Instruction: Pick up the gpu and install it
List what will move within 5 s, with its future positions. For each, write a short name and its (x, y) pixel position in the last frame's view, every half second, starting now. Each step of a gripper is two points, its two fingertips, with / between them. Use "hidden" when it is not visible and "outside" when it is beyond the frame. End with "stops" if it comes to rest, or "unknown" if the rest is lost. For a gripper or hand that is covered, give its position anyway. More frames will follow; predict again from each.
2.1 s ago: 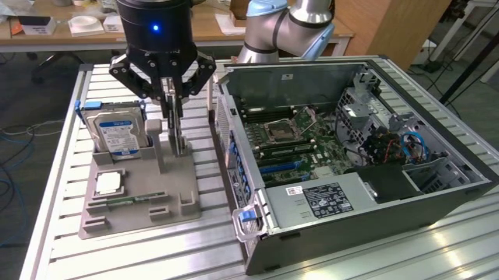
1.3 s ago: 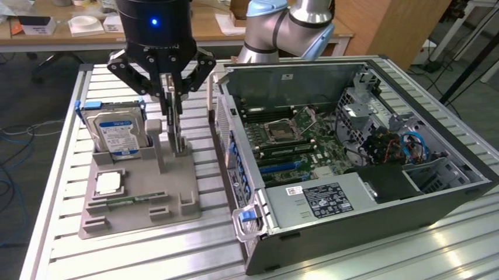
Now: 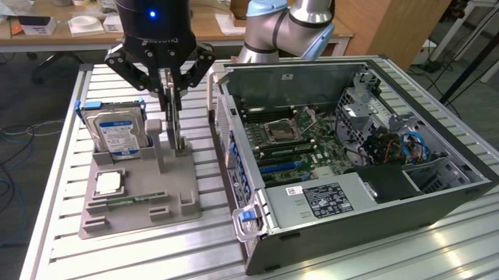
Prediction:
graphics card: (172, 111) (175, 111) (177, 110) (180, 110) (183, 109) (186, 108) (189, 108) (191, 108) (194, 107) (196, 107) (198, 107)
gripper: (177, 108)/(166, 109) (178, 108)/(167, 109) (181, 108)/(170, 108) (184, 107)/(173, 108) (187, 107)/(177, 108) (191, 107)/(180, 108) (194, 106)/(183, 107) (195, 106)/(185, 107) (196, 105)/(185, 106) (198, 105)/(187, 106) (202, 104)/(191, 105)

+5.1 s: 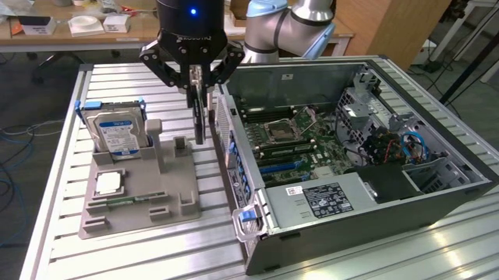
graphics card: (199, 107) (203, 106) (207, 105) (211, 105) (212, 104) (215, 104) (220, 103) (225, 103) (230, 102) (236, 102) (241, 101)
gripper: (202, 104)/(192, 105) (206, 104)/(195, 105) (210, 104)/(199, 104) (214, 103)/(204, 104) (215, 102)/(204, 103) (217, 102)/(206, 102) (222, 101)/(212, 102) (227, 101)/(217, 101) (231, 100)/(221, 101) (237, 100)/(227, 100) (241, 99)/(232, 100)

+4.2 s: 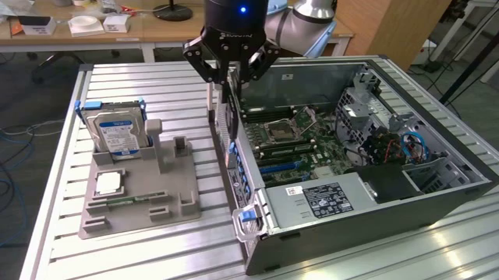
graphics card: (232, 102) (238, 101) (243, 101) (248, 100) (252, 100) (257, 99) (261, 98) (265, 98) (269, 97) (273, 97) (277, 96)
gripper: (234, 100)/(224, 101) (238, 100)/(229, 100) (243, 99)/(234, 100) (248, 99)/(239, 99) (253, 98)/(243, 99) (258, 98)/(249, 99) (262, 98)/(253, 98) (266, 97)/(256, 98) (269, 97)/(260, 97) (273, 96)/(264, 97) (277, 96)/(268, 97)

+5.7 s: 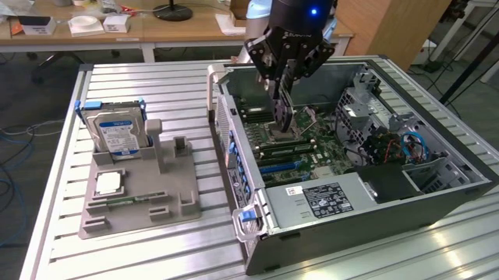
graphics card: (282, 96) (286, 95) (289, 95) (292, 95) (295, 94) (297, 94) (300, 94) (302, 94) (305, 93) stops
gripper: (282, 96)/(273, 96) (286, 95)/(277, 96) (289, 95)/(280, 96) (293, 95)/(284, 95) (296, 95)/(287, 95) (298, 94)/(290, 95) (301, 94)/(293, 95) (304, 94)/(295, 94) (307, 94)/(298, 94) stops

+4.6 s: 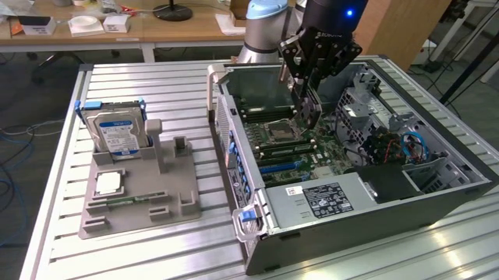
graphics card: (306, 93) (306, 93) (306, 93) (307, 93) (308, 93) (310, 93) (312, 92) (314, 92) stops
gripper: (308, 93)/(300, 94) (308, 93)/(300, 94) (308, 93)/(300, 94) (308, 93)/(300, 94) (309, 93)/(301, 94) (312, 93)/(304, 94) (315, 93)/(307, 93) (318, 93)/(309, 93) (319, 92)/(311, 93) stops

